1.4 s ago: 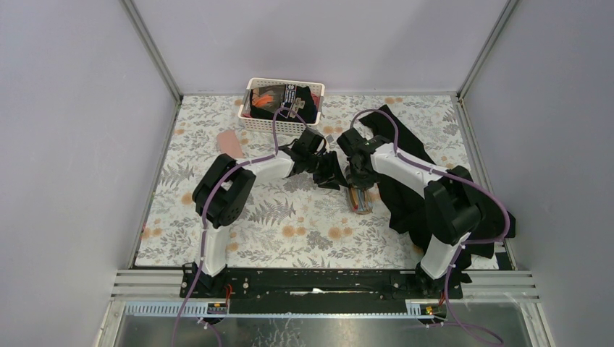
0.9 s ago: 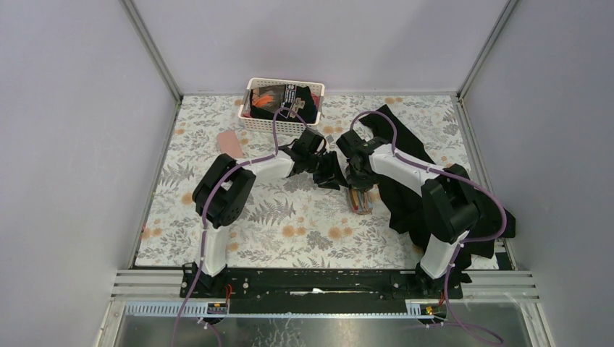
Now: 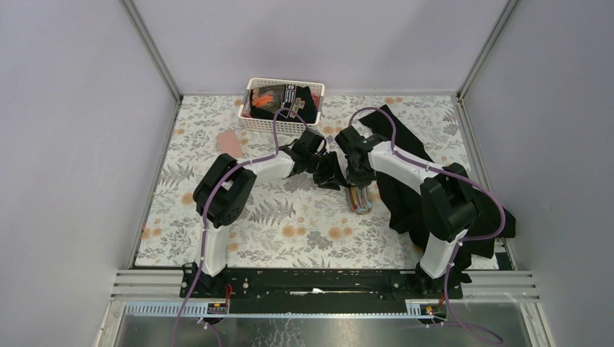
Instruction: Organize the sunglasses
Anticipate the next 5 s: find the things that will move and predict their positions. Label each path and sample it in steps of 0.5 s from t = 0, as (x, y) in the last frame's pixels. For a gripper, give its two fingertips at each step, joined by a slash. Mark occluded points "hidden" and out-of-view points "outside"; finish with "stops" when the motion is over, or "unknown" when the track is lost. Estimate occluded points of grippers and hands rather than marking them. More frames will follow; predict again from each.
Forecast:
robot's left gripper: (340, 187)/(347, 184) (340, 187)/(346, 185) (340, 188)/(346, 185) (343, 187)/(349, 185) (345, 184)/(351, 182) (346, 186)/(353, 184) (353, 185)/(359, 183) (355, 186)/(361, 183) (358, 188)/(364, 186) (349, 165)/(356, 164) (276, 144)/(290, 144)
robot's right gripper: (362, 186)/(362, 186) (361, 187)/(362, 187) (359, 185)/(366, 185) (364, 178)/(370, 178) (382, 187)/(385, 187) (379, 193)/(380, 194) (374, 193)/(375, 193) (373, 193)/(374, 193) (373, 194)/(373, 194) (384, 162)/(404, 167) (418, 148)/(444, 159)

